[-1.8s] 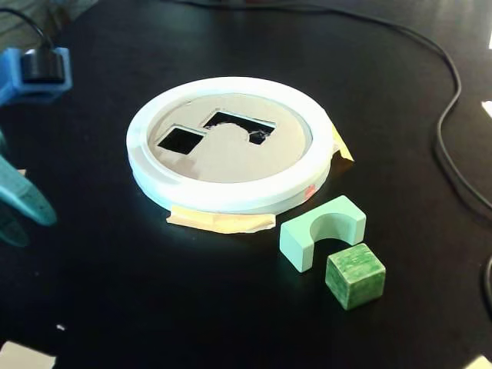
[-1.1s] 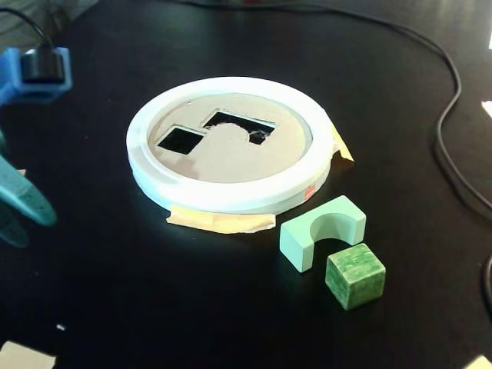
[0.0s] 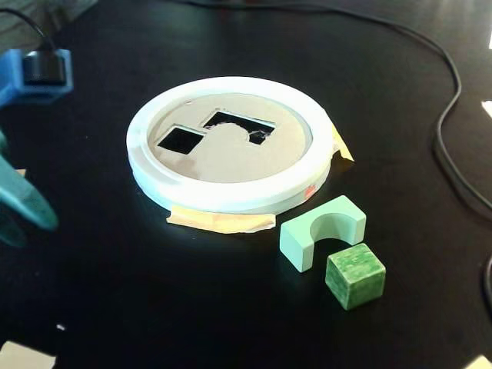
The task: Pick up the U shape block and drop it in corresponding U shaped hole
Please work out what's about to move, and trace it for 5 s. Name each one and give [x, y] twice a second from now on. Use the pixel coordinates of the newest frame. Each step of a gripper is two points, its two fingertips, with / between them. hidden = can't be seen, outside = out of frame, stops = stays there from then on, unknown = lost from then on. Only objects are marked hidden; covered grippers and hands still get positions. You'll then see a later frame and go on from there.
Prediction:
light green U-shaped block: [322, 232] [322, 232] [322, 232] [322, 232] [322, 232] [322, 232] [322, 232] [322, 232] [322, 232] [318, 226] [320, 188]
gripper: [29, 251]/[67, 252] [51, 209]/[79, 199] [162, 109]/[210, 112] [273, 126]/[327, 151] [299, 173]/[352, 206] [308, 193]/[359, 231] [309, 192]/[337, 212] [322, 217]/[340, 231] [325, 217]/[343, 231] [313, 222]/[318, 227] [313, 220]/[313, 220]

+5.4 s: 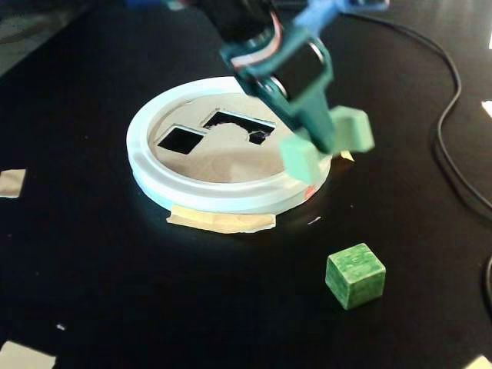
light green U-shaped block: [326, 143] [260, 79] [239, 56] [241, 82] [235, 98] [233, 110] [236, 116] stops
gripper: [332, 149]/[332, 149] [238, 56]/[238, 56] [249, 47]/[249, 47] [253, 79]/[253, 79] [237, 93]/[237, 93] [233, 112]/[233, 112] [248, 108]/[239, 131] [254, 70]/[248, 96] [199, 57]/[221, 71] [184, 47]/[215, 54] [178, 71]/[238, 89]

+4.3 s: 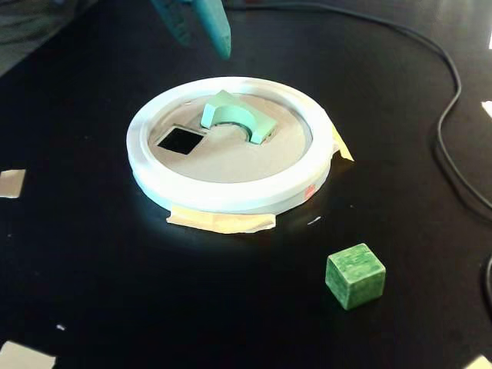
gripper: [185, 47]/[215, 55] [183, 49]/[238, 63] [202, 79]/[261, 94] [209, 83]/[270, 94] [219, 99]/[282, 111] [222, 111]/[284, 124] [209, 126]/[271, 142] [208, 107]/[269, 114] [213, 96]/[273, 100] [215, 91]/[272, 96] [234, 109]/[290, 114]

